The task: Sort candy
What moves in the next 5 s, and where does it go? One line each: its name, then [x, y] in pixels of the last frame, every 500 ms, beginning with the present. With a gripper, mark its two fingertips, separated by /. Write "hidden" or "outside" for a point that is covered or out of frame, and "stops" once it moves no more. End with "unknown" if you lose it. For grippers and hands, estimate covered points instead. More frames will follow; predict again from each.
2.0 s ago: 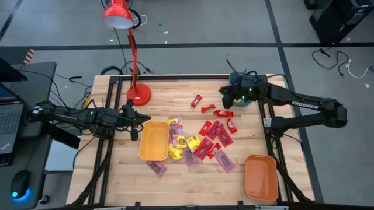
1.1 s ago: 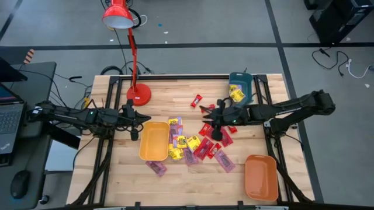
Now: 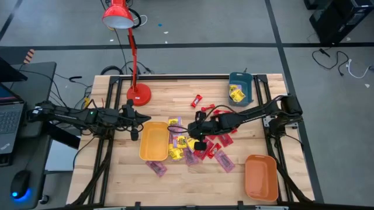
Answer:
yellow and purple candy packet: [193, 143] hidden hidden hidden hidden [196, 136] [199, 132] stops
robot's right gripper: [191, 135]/[191, 132] [193, 148]/[193, 144] [194, 145]/[195, 138] [196, 139]/[197, 133] [193, 147]/[195, 141] [195, 147]/[196, 141] [198, 140]/[200, 136] [199, 137]/[200, 137] [198, 137]/[198, 137] [196, 142]/[196, 139] [195, 140]/[197, 134]

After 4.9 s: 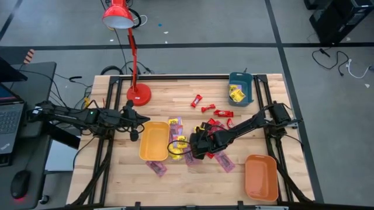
yellow and purple candy packet: [199, 132] [199, 132] [199, 132] [186, 134] [173, 136] [168, 136] [167, 134] [166, 133] [168, 130] [169, 128] [169, 127]
robot's left gripper: [150, 119]/[150, 119] [150, 119]/[150, 119] [150, 119]/[150, 119] [152, 122]/[152, 122] [159, 132]/[159, 132] [164, 131]/[163, 136] [166, 131]/[165, 137] [166, 134]/[165, 134] [166, 128]/[166, 128] stops
robot's right gripper: [194, 141]/[196, 135] [195, 140]/[197, 135] [196, 137]/[196, 137] [190, 134]/[190, 134] [170, 140]/[170, 140] [169, 139]/[169, 139] [168, 134]/[168, 134] [170, 133]/[169, 129] [178, 132]/[178, 125] [175, 131]/[176, 123] [175, 127]/[175, 126]

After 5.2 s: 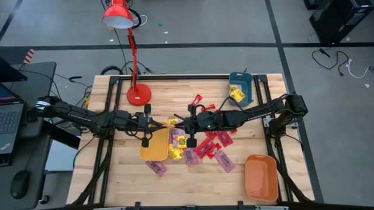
yellow and purple candy packet: [169, 126] [178, 122] [209, 101] [232, 82] [239, 78] [238, 81] [237, 83] [238, 83] [239, 83] [239, 85] [240, 86]
robot's right gripper: [175, 126]/[175, 126] [180, 126]/[180, 126] [215, 101]/[215, 101] [243, 84]/[243, 84] [244, 86]/[244, 86] [239, 89]/[239, 89] [241, 88]/[241, 88] [242, 88]/[244, 87] stops

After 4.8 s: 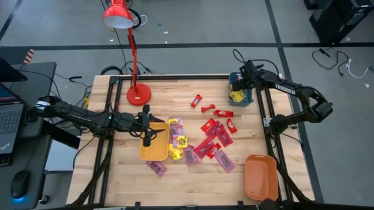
robot's left gripper: [165, 122]/[165, 129] [165, 121]/[165, 129] [165, 121]/[165, 129] [165, 125]/[165, 132] [165, 125]/[165, 133] [163, 130]/[162, 138] [161, 128]/[160, 135] stops
robot's right gripper: [242, 85]/[246, 84] [243, 88]/[247, 87] [237, 87]/[241, 86] [218, 95]/[220, 93] [198, 115]/[200, 111] [184, 127]/[184, 123] [183, 135]/[184, 132] [184, 136]/[185, 133] [185, 139]/[186, 134] stops

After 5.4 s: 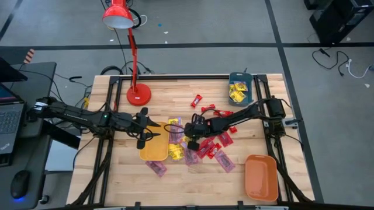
yellow and purple candy packet: [186, 142] [186, 141] [186, 141] [186, 141] [186, 141] [186, 141] [187, 141] [187, 138] [188, 133] stops
robot's right gripper: [189, 133]/[189, 133] [188, 133]/[189, 133] [189, 137]/[190, 131] [187, 134]/[189, 128] [186, 134]/[187, 127] [189, 135]/[190, 128] [188, 136]/[188, 129] [187, 137]/[188, 131] [189, 126]/[190, 122] [189, 128]/[191, 125] [192, 128]/[194, 122]

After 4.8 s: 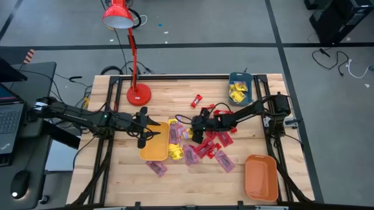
yellow and purple candy packet: [188, 134] [190, 130] [189, 128] [188, 125] [183, 125] [179, 126] stops
robot's left gripper: [161, 125]/[160, 133] [161, 125]/[161, 133] [161, 125]/[161, 133] [163, 122]/[163, 130] [167, 121]/[168, 129] [171, 123]/[172, 130] [172, 123]/[172, 129] [172, 126]/[172, 126] stops
robot's right gripper: [191, 129]/[193, 122] [193, 125]/[193, 124] [188, 124]/[188, 124] [188, 123]/[188, 123] [185, 125]/[185, 125] [181, 125]/[181, 125] [179, 125]/[179, 125] [180, 126]/[182, 123] [183, 130]/[185, 124] [182, 132]/[184, 124] [180, 130]/[181, 124]

